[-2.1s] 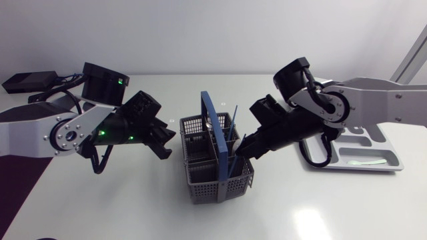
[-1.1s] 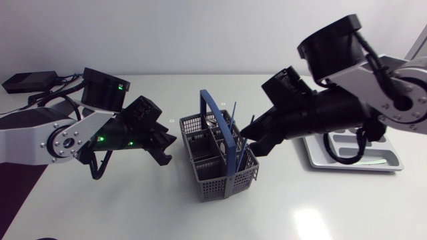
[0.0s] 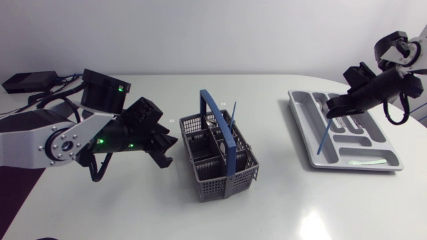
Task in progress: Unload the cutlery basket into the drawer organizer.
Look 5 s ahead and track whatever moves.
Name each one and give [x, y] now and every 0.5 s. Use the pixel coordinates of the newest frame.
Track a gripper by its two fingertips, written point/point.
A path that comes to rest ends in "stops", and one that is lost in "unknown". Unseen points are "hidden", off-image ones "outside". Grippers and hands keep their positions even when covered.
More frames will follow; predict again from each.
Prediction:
blue chopstick: [326, 131] [316, 141] stops
blue chopstick: [231, 125] [231, 125] [231, 125] [231, 125] [230, 125] [242, 123] [276, 120] [309, 117] [332, 127] [323, 136] [317, 140]
robot's left gripper: [170, 131]/[178, 141] [170, 132]/[178, 141] [169, 135]/[178, 145] [167, 138]/[177, 148] [168, 138]/[177, 148] [167, 138]/[177, 149] [171, 139]/[180, 150] [170, 138]/[179, 149] [171, 139]/[180, 151] [171, 141]/[180, 152] [166, 138]/[176, 148]
robot's right gripper: [327, 119]/[327, 119] [313, 123]/[316, 123] [289, 107]/[301, 105] [232, 114]/[244, 110] [226, 119]/[234, 116] [224, 119]/[225, 119] [233, 110]/[233, 110] [302, 83]/[302, 83] [332, 115]/[332, 115] [318, 122]/[318, 122] [306, 122]/[318, 121]

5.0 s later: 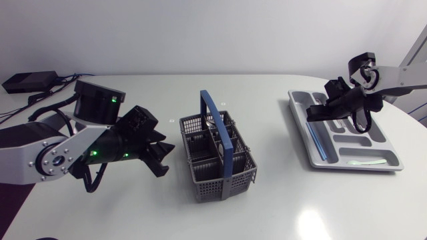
gray cutlery basket with blue handle: [217, 153] [215, 153] [209, 153] [207, 154] [206, 154] [205, 153] [203, 151] stops
gray utensil: [222, 157] [220, 157] [215, 157] [212, 158] [210, 158] [206, 156] [198, 154] [191, 151] stops
shiny metal spoon: [213, 127] [215, 127] [220, 128] [222, 129] [223, 129] [225, 133] [227, 140] [228, 146] stops
robot's left gripper: [166, 138]/[176, 148] [172, 129]/[181, 137] [181, 118]/[190, 124] [151, 114]/[160, 123] [151, 173]/[155, 182] [168, 173]/[171, 180] [160, 152]/[164, 156] [151, 132]/[156, 138] [150, 129]/[158, 146] [179, 135]/[185, 152] [186, 131]/[192, 147]
robot's right gripper: [306, 122]/[318, 121] [261, 146]/[277, 138] [235, 180]/[249, 166] [255, 139]/[271, 131] [253, 117]/[259, 115] [241, 124]/[241, 124] [245, 145]/[246, 145] [248, 158]/[249, 157] [251, 158]/[264, 149] [252, 162]/[266, 151] [249, 164]/[262, 151]

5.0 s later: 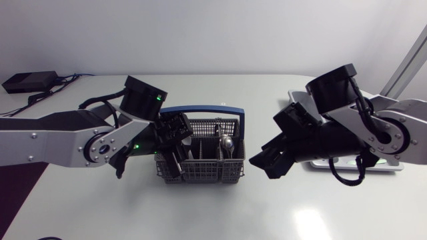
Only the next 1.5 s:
robot's left gripper: [186, 131]/[192, 147] [190, 137]/[193, 145] [189, 129]/[192, 137] [184, 128]/[191, 144]
robot's right gripper: [249, 164]/[262, 151] [248, 168]/[261, 154] [249, 170]/[263, 155] [246, 172]/[261, 157]

